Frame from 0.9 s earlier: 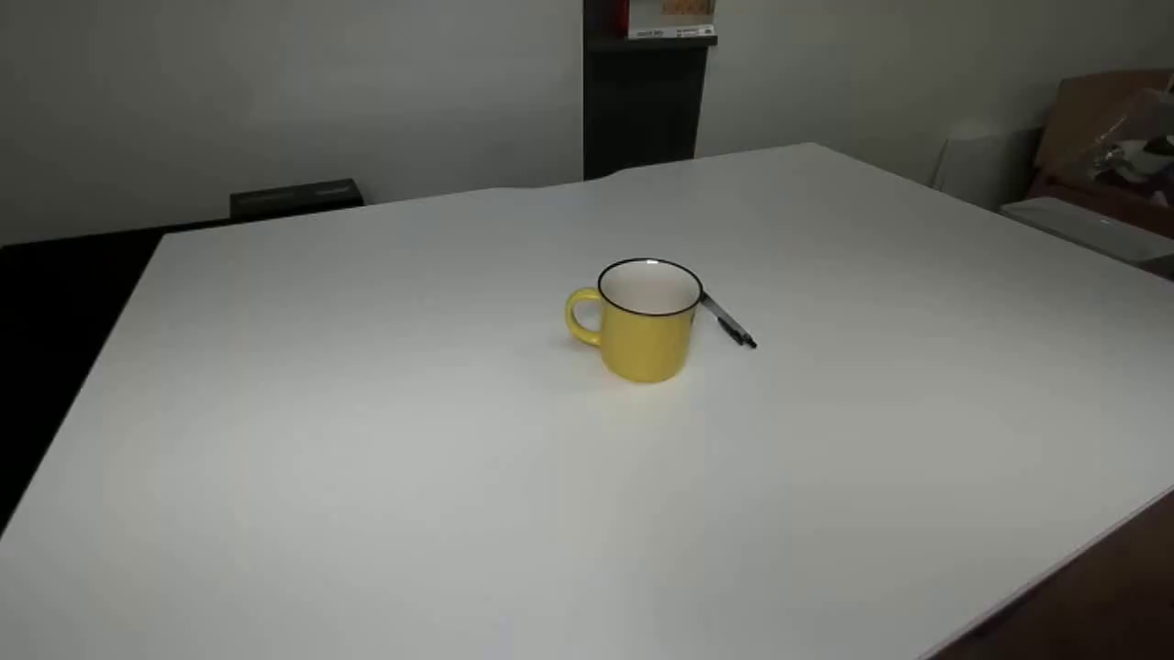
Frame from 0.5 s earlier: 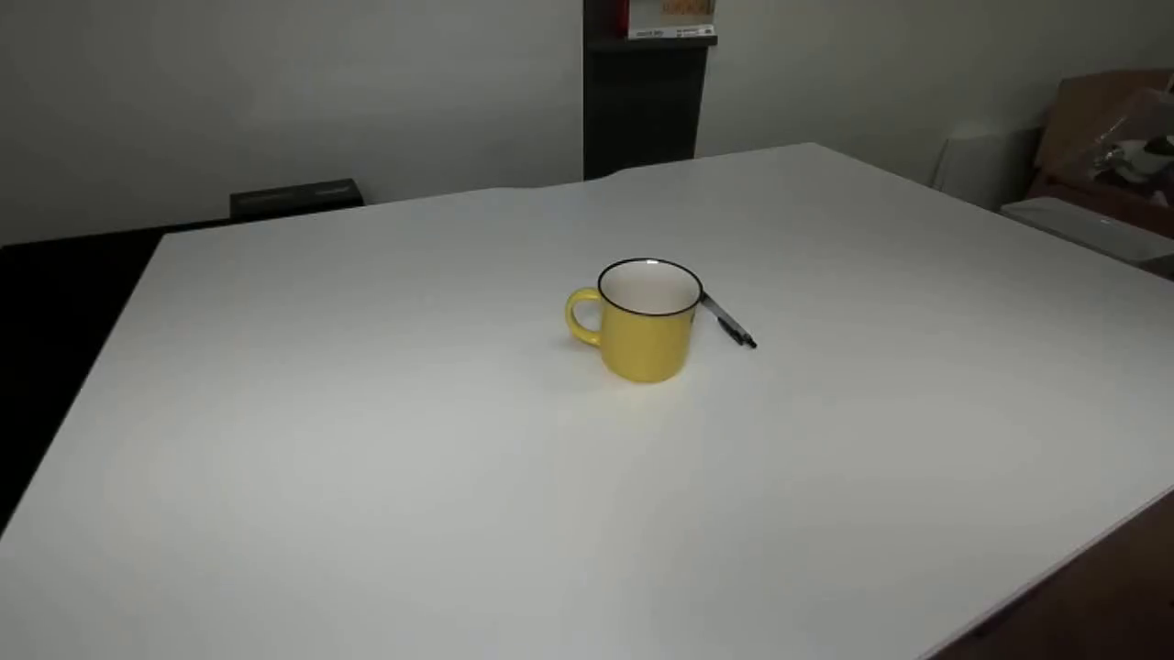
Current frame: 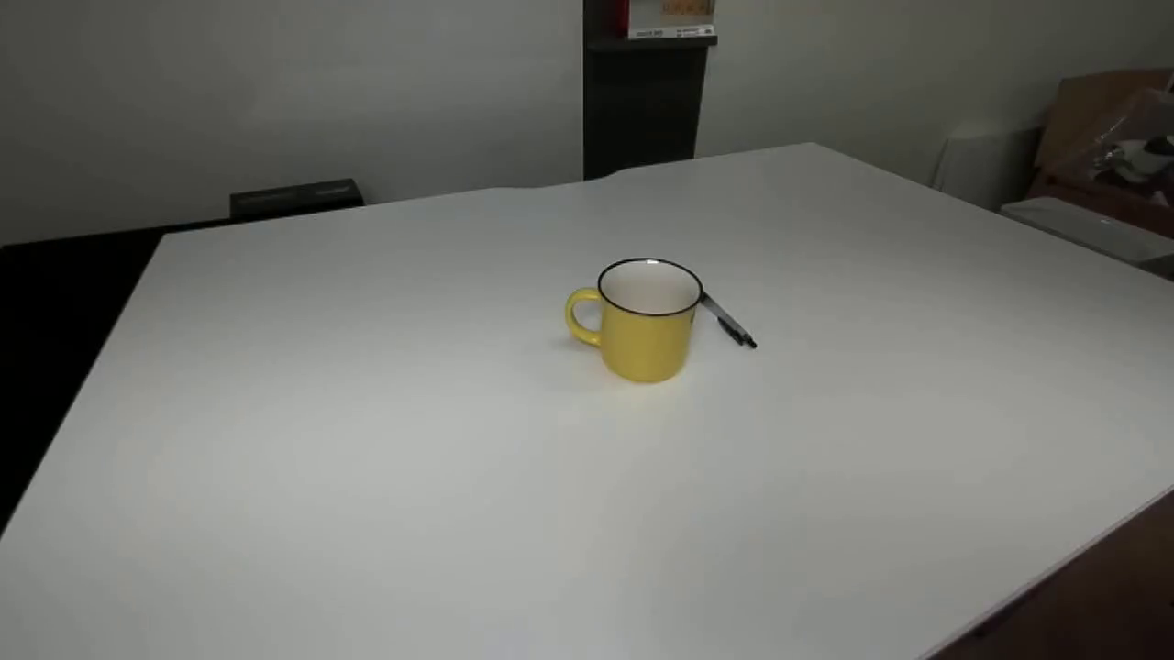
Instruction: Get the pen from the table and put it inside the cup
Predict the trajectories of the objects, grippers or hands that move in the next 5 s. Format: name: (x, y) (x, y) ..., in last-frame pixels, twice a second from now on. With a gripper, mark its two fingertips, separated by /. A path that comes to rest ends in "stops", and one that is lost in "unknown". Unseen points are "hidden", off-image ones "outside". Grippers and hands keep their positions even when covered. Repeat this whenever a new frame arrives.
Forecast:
gripper: outside outside (1001, 11)/(894, 8) (929, 137)/(843, 145) (904, 159)/(822, 168) (845, 184)/(772, 202) (786, 246)/(718, 264) (774, 276)/(710, 291) (765, 284)/(702, 299) (745, 296)/(702, 307) (726, 302)/(715, 305)

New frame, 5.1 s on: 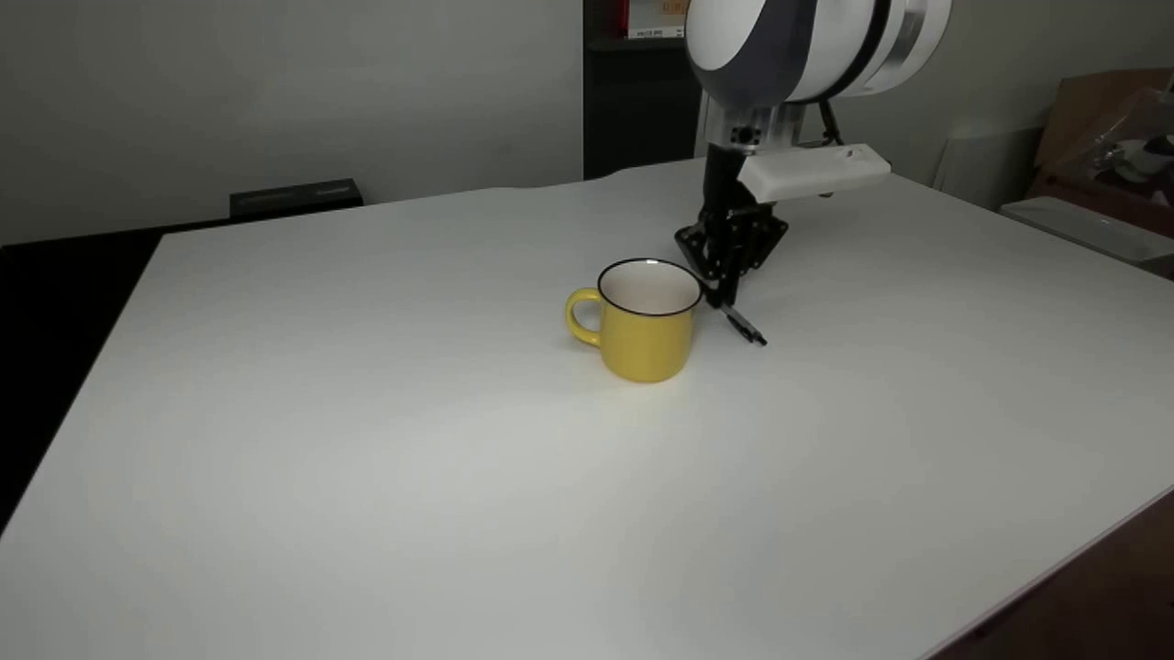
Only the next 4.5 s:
grey and black pen: (726, 308) (746, 252) (766, 197) (773, 160) (725, 218) (704, 241) (687, 256) (684, 274) (648, 325) (648, 325)
gripper: (725, 302)/(716, 304) (733, 280)/(725, 282) (770, 183)/(760, 184) (750, 168)/(738, 169) (706, 229)/(693, 230) (698, 252)/(684, 252) (683, 267)/(669, 267) (684, 284)/(670, 284) (688, 290)/(648, 284) (691, 240)/(607, 225)

